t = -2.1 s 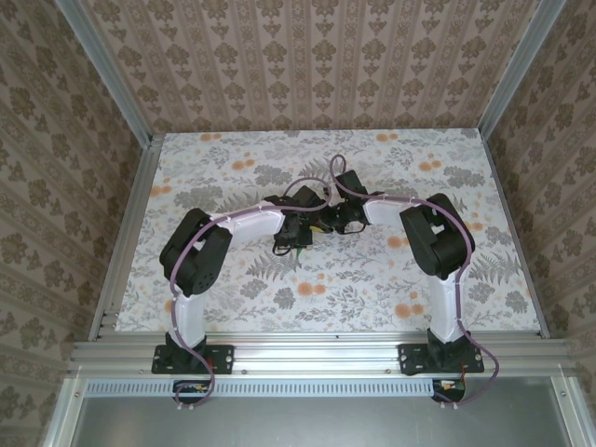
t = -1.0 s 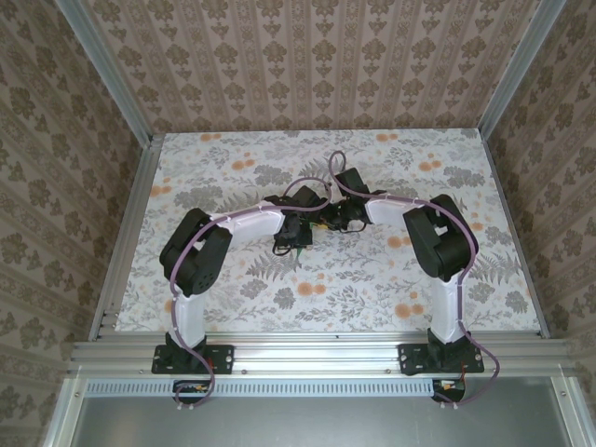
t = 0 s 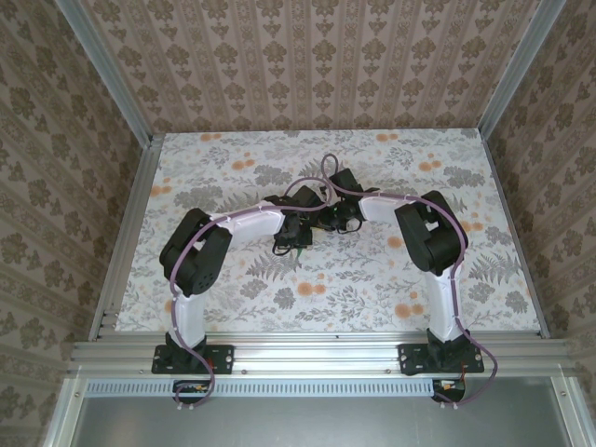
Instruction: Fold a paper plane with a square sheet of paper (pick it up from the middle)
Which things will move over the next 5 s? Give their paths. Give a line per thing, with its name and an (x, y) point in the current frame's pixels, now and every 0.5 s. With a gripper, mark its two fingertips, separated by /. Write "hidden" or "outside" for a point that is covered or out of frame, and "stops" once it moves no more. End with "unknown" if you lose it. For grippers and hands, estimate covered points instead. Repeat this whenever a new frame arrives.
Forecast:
green folded paper plane: (307, 222) (305, 221) (304, 220) (304, 220) (303, 220) (303, 221) (303, 222) (303, 222) (301, 229) (302, 247) (302, 248)
robot's left gripper: (295, 245)/(299, 245) (301, 240)/(304, 240) (300, 246)/(302, 246) (300, 248)/(302, 248) (303, 249)/(306, 249) (310, 253)/(312, 252) (314, 256)/(317, 256) (312, 261)/(316, 260) (291, 248)/(295, 246) stops
robot's right gripper: (311, 225)/(312, 225) (310, 224)/(312, 224) (310, 224)/(312, 224) (310, 224)/(312, 224) (310, 223)/(312, 224) (310, 225)/(312, 225) (310, 226)/(311, 227) (310, 225)/(312, 226) (308, 230)/(310, 231) (307, 247)/(309, 248) (305, 247)/(309, 248)

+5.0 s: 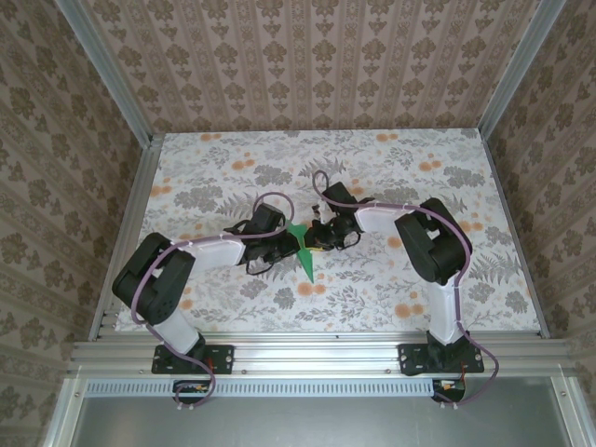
robot's left gripper: (291, 250)/(296, 247) (288, 243)/(292, 241) (293, 241)/(296, 239) (296, 241)/(298, 240) (297, 241)/(298, 241) (296, 236)/(297, 235) (291, 248)/(293, 247) (294, 250)/(296, 249) (287, 251)/(290, 250) stops
robot's right gripper: (305, 247)/(309, 248) (304, 247)/(309, 248) (306, 247)/(310, 247) (305, 246)/(310, 247) (306, 244)/(310, 246) (308, 245)/(311, 246) (307, 243)/(311, 245) (308, 240)/(314, 243) (309, 243)/(323, 243) (304, 264)/(315, 260) (298, 263)/(307, 260)

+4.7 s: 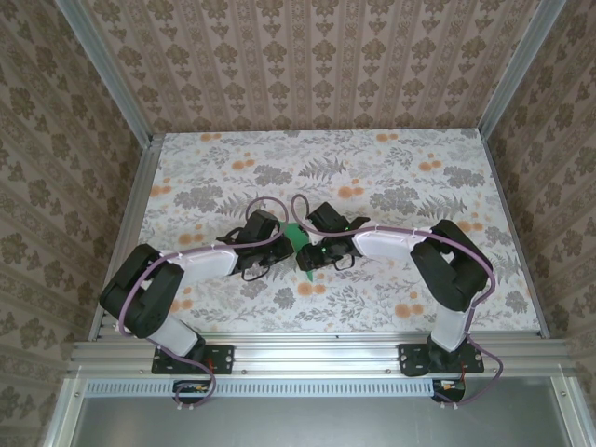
robot's left gripper: (287, 250)/(290, 249) (288, 248)/(291, 247) (289, 248)/(291, 247) (288, 248)/(291, 246) (292, 240)/(295, 239) (296, 244)/(298, 243) stops
robot's right gripper: (301, 265)/(310, 261) (297, 265)/(307, 261) (298, 265)/(301, 264) (301, 261)/(302, 261) (302, 259)/(302, 259) (302, 259)/(302, 259) (302, 259)/(302, 260) (301, 259)/(302, 259) (307, 251)/(310, 251) (301, 263)/(303, 263) (306, 268)/(308, 269)

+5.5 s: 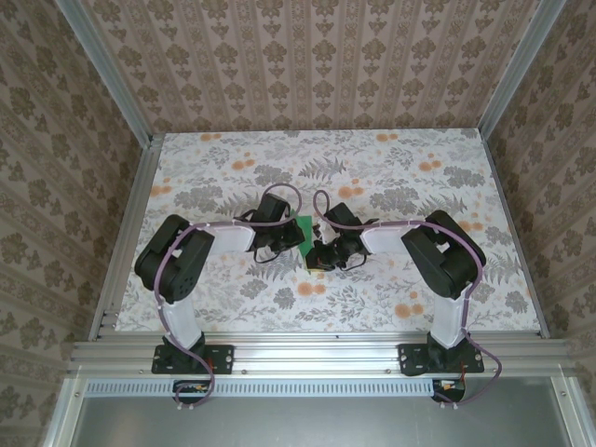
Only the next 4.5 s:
green folded paper plane: (304, 236) (305, 234) (306, 233) (306, 233) (308, 236) (310, 241) (312, 244) (314, 245) (315, 245) (320, 236)
robot's left gripper: (298, 240)/(301, 238) (300, 234)/(302, 233) (298, 227)/(300, 226) (296, 221)/(298, 220) (278, 204)/(280, 203) (259, 196)/(266, 193) (267, 224)/(288, 220) (300, 236)/(320, 234) (309, 240)/(313, 240) (313, 227)/(314, 227)
robot's right gripper: (307, 269)/(309, 269) (309, 268)/(311, 268) (310, 268)/(311, 268) (314, 267)/(316, 267) (317, 271)/(319, 272) (318, 270)/(325, 271) (337, 218)/(358, 223) (354, 215)/(380, 225) (360, 213)/(382, 225) (358, 216)/(383, 228)

